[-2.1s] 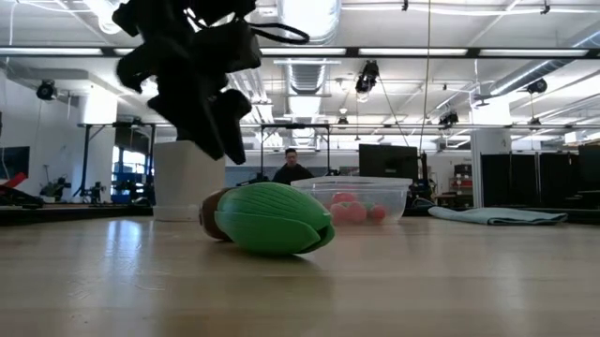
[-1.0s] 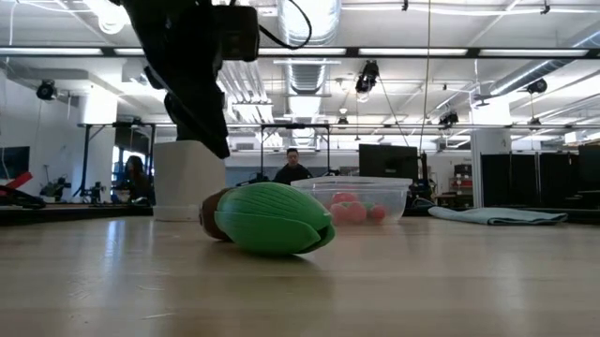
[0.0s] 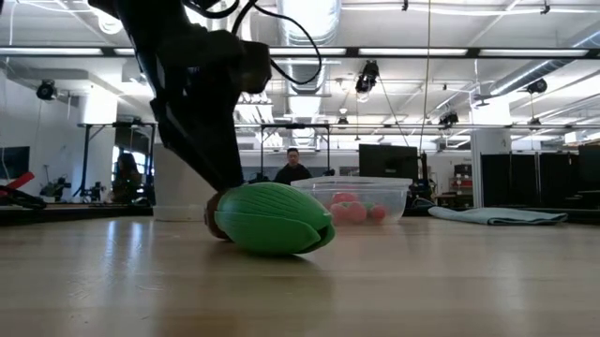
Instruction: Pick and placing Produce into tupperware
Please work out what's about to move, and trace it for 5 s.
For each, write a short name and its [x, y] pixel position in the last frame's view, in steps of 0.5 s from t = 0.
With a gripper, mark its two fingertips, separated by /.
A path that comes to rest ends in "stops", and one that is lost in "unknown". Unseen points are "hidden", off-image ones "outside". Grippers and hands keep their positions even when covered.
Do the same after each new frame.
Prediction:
brown toy kiwi: [234, 214] hidden hidden hidden hidden [307, 161] [342, 149] [340, 181] [329, 202] stops
robot's left gripper: [240, 187]/[251, 174] [244, 207]/[254, 201] [249, 222]/[258, 220] [265, 213]/[276, 211] [269, 210]/[280, 206] [324, 136]/[343, 125] [330, 148]/[349, 142] [338, 169]/[362, 163] [327, 78]/[322, 65] [315, 102]/[275, 91] [309, 118]/[257, 105]
robot's right gripper: outside outside/[499, 6] outside/[505, 13] stops

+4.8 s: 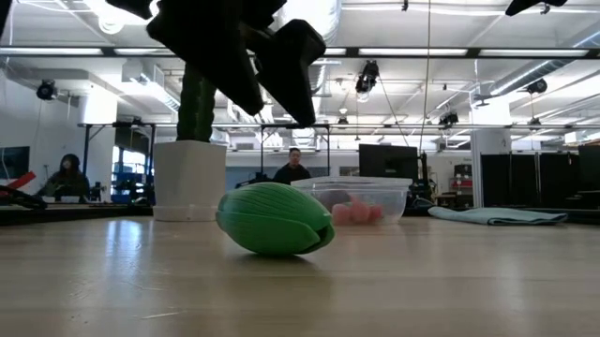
green toy corn: [275, 218] [275, 218] [276, 218] [278, 218] [285, 218] [325, 164] [342, 137] [337, 151] [368, 188] [378, 201] [378, 201]
robot's left gripper: [315, 107]/[269, 94] [303, 171]/[251, 168] [308, 193]/[264, 199] [300, 210]/[254, 222] [307, 211]/[278, 220] [323, 186]/[309, 187] [332, 120]/[347, 118] [334, 150]/[348, 149] [333, 152]/[356, 147] [349, 33]/outside outside
robot's right gripper: outside/[506, 14] outside/[506, 14] outside/[506, 14] outside/[506, 14] outside/[506, 14] outside/[506, 14] outside/[506, 14] outside/[506, 14] outside/[506, 14] outside/[510, 13] outside

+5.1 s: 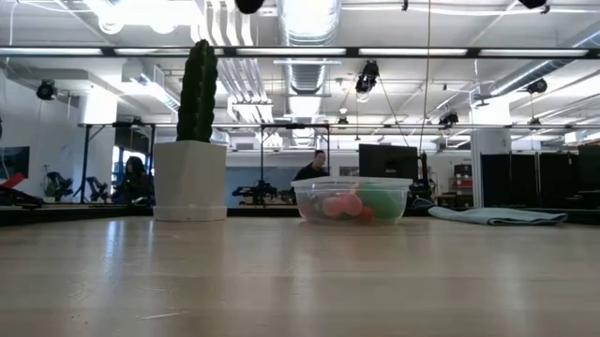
robot's left gripper: outside outside outside [137, 41]/outside [137, 97]/[107, 52] [139, 107]/[110, 63] [141, 114]/[113, 71] [141, 118]/[114, 76] stops
robot's right gripper: outside outside outside/[528, 5] outside outside/[492, 9] [516, 13]/[485, 43] [549, 18]/[505, 55] stops

